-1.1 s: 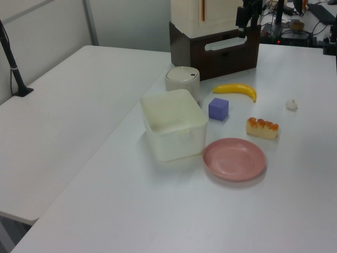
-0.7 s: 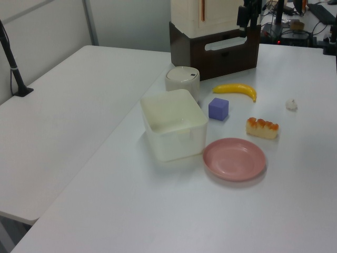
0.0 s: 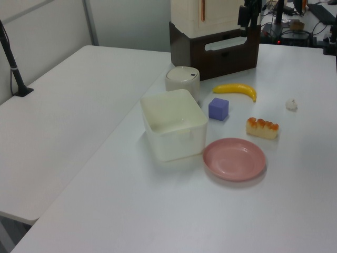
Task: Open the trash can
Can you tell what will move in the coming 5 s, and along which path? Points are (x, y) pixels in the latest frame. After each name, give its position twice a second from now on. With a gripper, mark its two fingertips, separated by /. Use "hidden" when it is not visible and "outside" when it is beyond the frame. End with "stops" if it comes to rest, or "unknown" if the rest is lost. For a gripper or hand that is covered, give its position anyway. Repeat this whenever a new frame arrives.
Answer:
gripper: (253, 28)/(243, 37) (253, 27)/(244, 37) (253, 28)/(244, 37) (253, 29)/(244, 38) (244, 34)/(236, 43) (236, 46)/(231, 51) (219, 50)/(219, 50) (202, 55)/(201, 55) (194, 67)/(194, 67) (193, 71)/(193, 71) (193, 72)/(193, 72)

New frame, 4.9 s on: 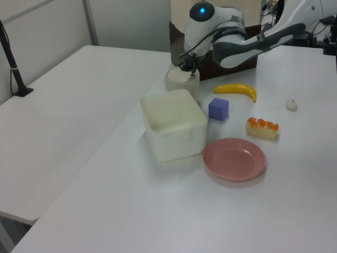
gripper: (193, 71)/(193, 71) (193, 72)/(193, 72) (193, 72)/(193, 72) (193, 63)/(193, 63) (193, 57)/(193, 57) (195, 44)/(195, 44) (206, 28)/(206, 28) (245, 30)/(245, 30) (245, 33)/(245, 33) (244, 41)/(240, 47) (251, 34)/(243, 42)

